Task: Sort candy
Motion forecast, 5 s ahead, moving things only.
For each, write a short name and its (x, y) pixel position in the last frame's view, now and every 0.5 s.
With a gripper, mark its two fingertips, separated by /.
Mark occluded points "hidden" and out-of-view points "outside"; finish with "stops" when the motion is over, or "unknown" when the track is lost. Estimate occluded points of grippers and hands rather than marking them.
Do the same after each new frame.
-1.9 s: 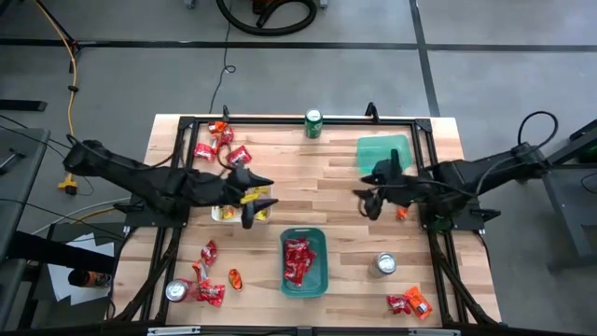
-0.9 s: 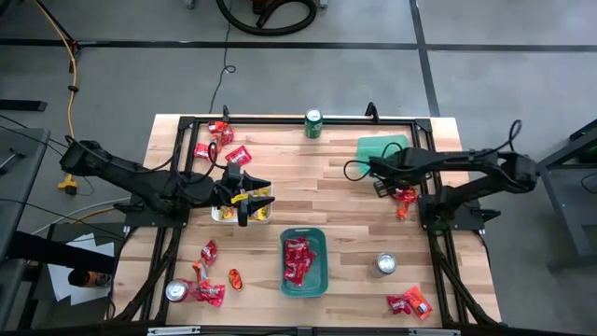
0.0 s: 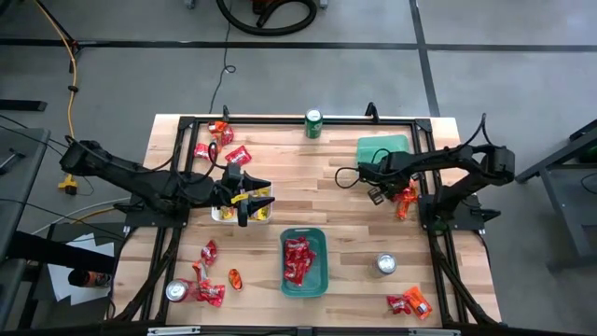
red wrapped candy: (402, 194) (358, 183) (318, 235) (311, 248) stops
robot's left gripper: (271, 185)/(275, 198) (270, 181)/(274, 195) (270, 180)/(274, 195) (270, 180)/(274, 195) (270, 180)/(275, 195) (270, 180)/(275, 195) (270, 180)/(275, 194) (245, 140)/(257, 147) (234, 149)/(245, 155) (233, 158)/(243, 165) (240, 160)/(241, 160)
robot's right gripper: (392, 192)/(396, 189) (355, 182)/(356, 182) (316, 231)/(316, 231) (308, 248)/(308, 243) (314, 238)/(314, 224) (332, 210)/(334, 198) (327, 208)/(327, 197) (325, 200)/(327, 191) stops

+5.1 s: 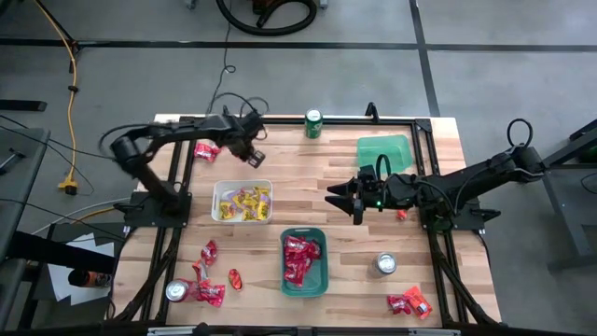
red wrapped candy: hidden (278, 161) (292, 225) (302, 253) (307, 263) (310, 276) stops
robot's left gripper: (245, 155)/(246, 155) (279, 164)/(279, 164) (295, 237)/(295, 237) (303, 248)/(303, 251) (300, 243)/(299, 259) (279, 184)/(280, 202) (274, 187)/(275, 202) stops
robot's right gripper: (325, 198)/(327, 190) (325, 199)/(327, 191) (325, 197)/(326, 188) (326, 197)/(326, 187) (326, 197)/(326, 187) (330, 188)/(329, 178) (331, 188)/(329, 178) (329, 192)/(327, 182) (336, 227)/(335, 216) (382, 305)/(381, 297) (401, 331)/(406, 320)

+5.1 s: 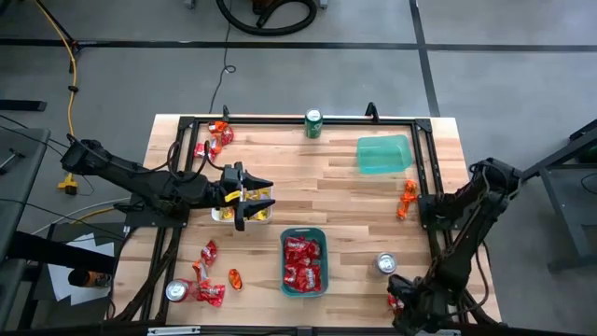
red wrapped candy: (398, 304) (398, 304) (398, 304) (363, 283) (315, 253) (312, 262) stops
robot's left gripper: (274, 185)/(275, 201) (274, 185)/(275, 201) (273, 185)/(275, 201) (274, 183)/(276, 199) (274, 186)/(276, 202) (274, 186)/(276, 202) (274, 185)/(276, 201) (270, 174)/(272, 189) (225, 132)/(239, 139) (223, 129)/(235, 134) (220, 128)/(231, 135)
robot's right gripper: (398, 325)/(404, 314) (400, 312)/(407, 301) (401, 309)/(403, 306) (378, 299)/(378, 298) (323, 256)/(323, 256) (315, 258)/(313, 246) (322, 210)/(323, 194) (330, 199)/(333, 188) (329, 176)/(333, 165) (330, 159)/(334, 149) (331, 152)/(336, 144)

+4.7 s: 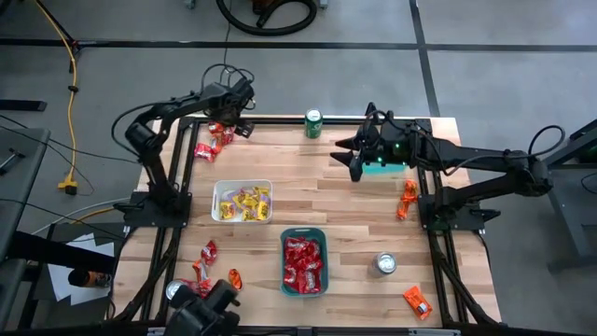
red wrapped candy: (226, 136) (226, 136) (226, 136) (226, 136) (225, 138) (241, 129) (281, 150) (285, 214) (300, 233) (307, 240) (308, 240)
robot's left gripper: (224, 125)/(236, 131) (219, 128)/(230, 135) (224, 129)/(234, 138) (225, 130)/(233, 137) (225, 138)/(232, 143) (245, 127)/(245, 127) (281, 148)/(281, 148) (284, 214)/(284, 214) (298, 237)/(298, 238) (303, 233)/(300, 247) (243, 231)/(245, 246)
robot's right gripper: (331, 154)/(335, 145) (331, 152)/(336, 144) (331, 152)/(336, 143) (331, 153)/(336, 143) (332, 155)/(337, 146) (332, 155)/(337, 146) (337, 173)/(339, 162) (333, 180)/(332, 170) (330, 180)/(330, 171) (332, 189)/(330, 178) (333, 196)/(332, 185)

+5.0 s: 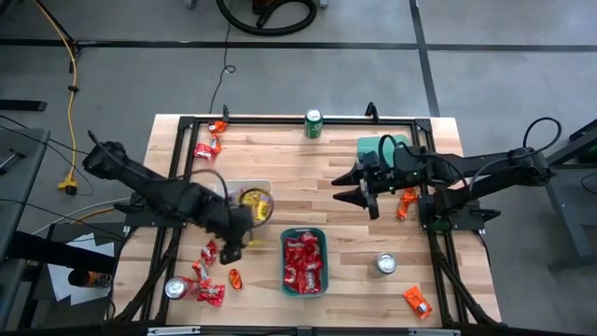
red wrapped candy: (209, 253) (209, 253) (209, 253) (240, 235) (271, 217) (298, 243) (302, 248) (305, 252) stops
robot's left gripper: (243, 231)/(245, 246) (207, 237)/(217, 249) (205, 244)/(215, 255) (212, 251)/(213, 251) (274, 210)/(274, 210) (295, 242)/(295, 243) (301, 244)/(300, 252) (276, 190)/(279, 203) (216, 142)/(227, 148) (204, 152)/(213, 159) (202, 152)/(209, 160)
robot's right gripper: (333, 196)/(332, 185) (334, 197)/(333, 185) (334, 197)/(333, 185) (334, 197)/(333, 185) (332, 191)/(331, 180) (332, 191)/(331, 180) (332, 191)/(331, 180) (332, 193)/(331, 182) (331, 188)/(332, 177) (329, 185)/(330, 175) (321, 190)/(323, 180)

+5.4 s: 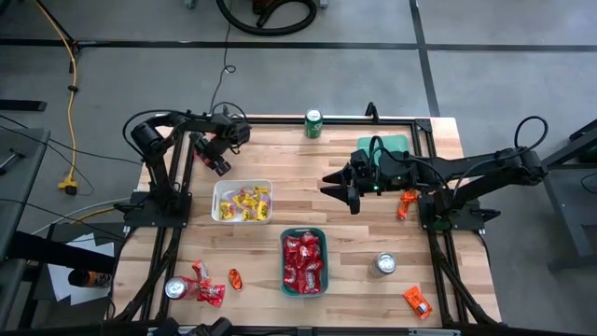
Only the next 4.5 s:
red wrapped candy: (205, 152) (203, 151) hidden (231, 172) (231, 173) (240, 169) (258, 161) (273, 175) (286, 203) (297, 239)
robot's left gripper: (198, 156)/(205, 165) (205, 166)/(205, 166) (225, 178)/(225, 178) (231, 166)/(232, 167) (228, 165)/(236, 173) (222, 170)/(227, 175) (256, 152)/(256, 152) (276, 193)/(276, 193) (287, 204)/(287, 205) (297, 242)/(296, 245)
robot's right gripper: (321, 190)/(323, 180) (321, 190)/(323, 181) (321, 190)/(323, 180) (321, 190)/(323, 180) (321, 190)/(323, 181) (321, 189)/(323, 181) (321, 190)/(323, 181) (321, 195)/(320, 184) (323, 205)/(321, 193) (330, 201)/(326, 186)

